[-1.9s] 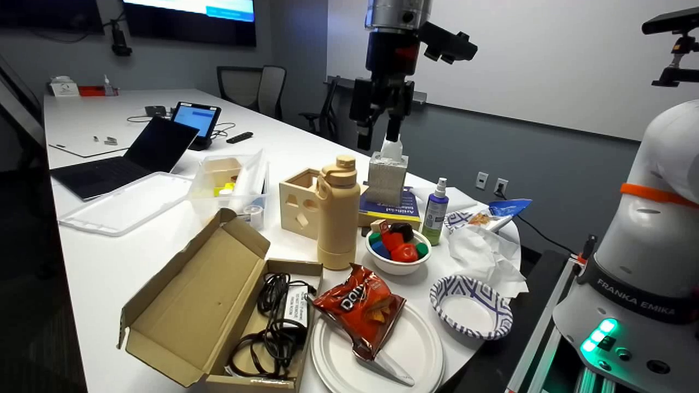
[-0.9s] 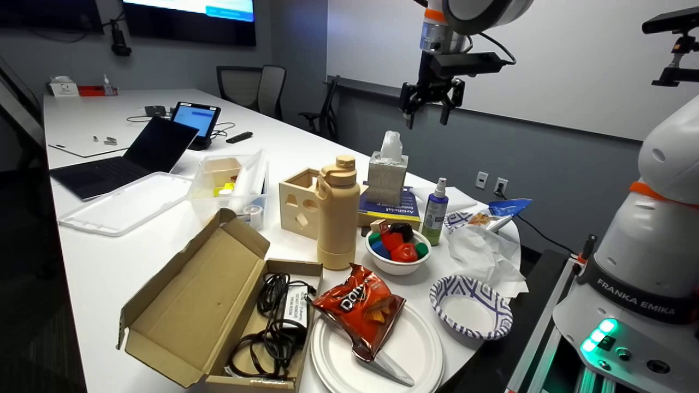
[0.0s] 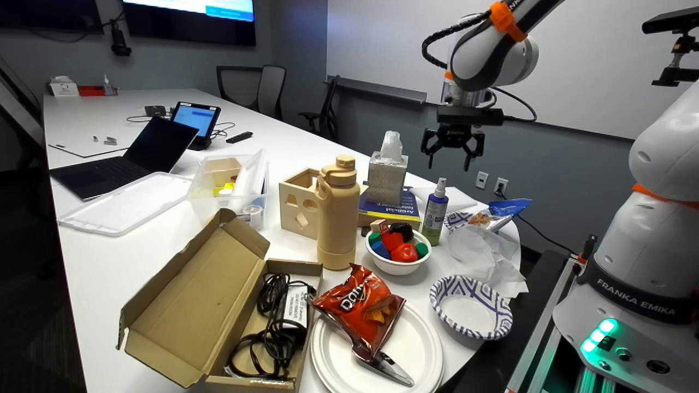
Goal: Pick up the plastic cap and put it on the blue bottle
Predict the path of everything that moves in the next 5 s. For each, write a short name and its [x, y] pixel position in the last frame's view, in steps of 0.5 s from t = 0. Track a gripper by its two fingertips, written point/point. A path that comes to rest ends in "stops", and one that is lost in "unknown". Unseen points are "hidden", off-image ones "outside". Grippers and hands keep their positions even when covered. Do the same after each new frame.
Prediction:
gripper: [464, 170]/[431, 168] [453, 188]/[422, 182] [452, 201]/[422, 193] [453, 206]/[425, 197] [448, 211]/[425, 203] [442, 215]/[424, 209] [437, 216]/[419, 211] [435, 216]/[427, 214] [443, 218]/[435, 216] [443, 208]/[435, 205] [445, 183]/[437, 181]

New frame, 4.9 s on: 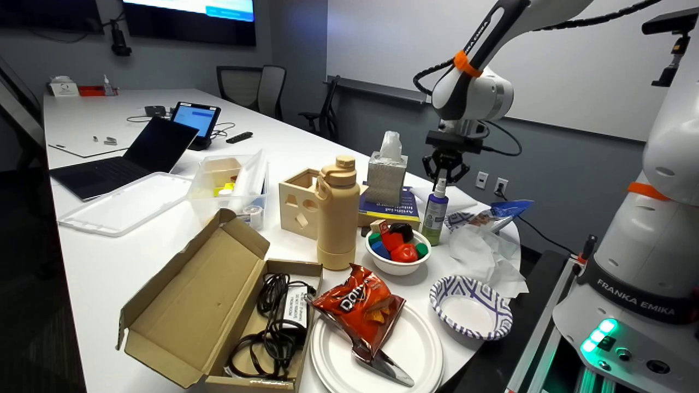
clear plastic cap: hidden [442, 160] [450, 148] [448, 161] [446, 168] [445, 170] [444, 173] [443, 175] [443, 178] stops
gripper: [443, 192]/[435, 190] [447, 156]/[438, 155] [456, 146]/[446, 146] [456, 162]/[446, 161] [452, 167]/[442, 165] [451, 168]/[441, 166] [451, 172]/[442, 170] [449, 174]/[440, 172] [449, 177]/[440, 175] [448, 181]/[438, 179] [454, 182]/[432, 177]

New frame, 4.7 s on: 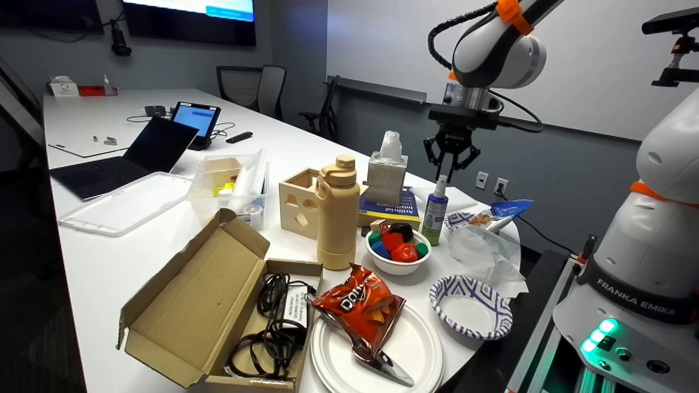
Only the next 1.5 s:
gripper: [448, 182]/[438, 180] [458, 180]/[430, 174] [462, 164]/[427, 157] [456, 154]/[421, 146]

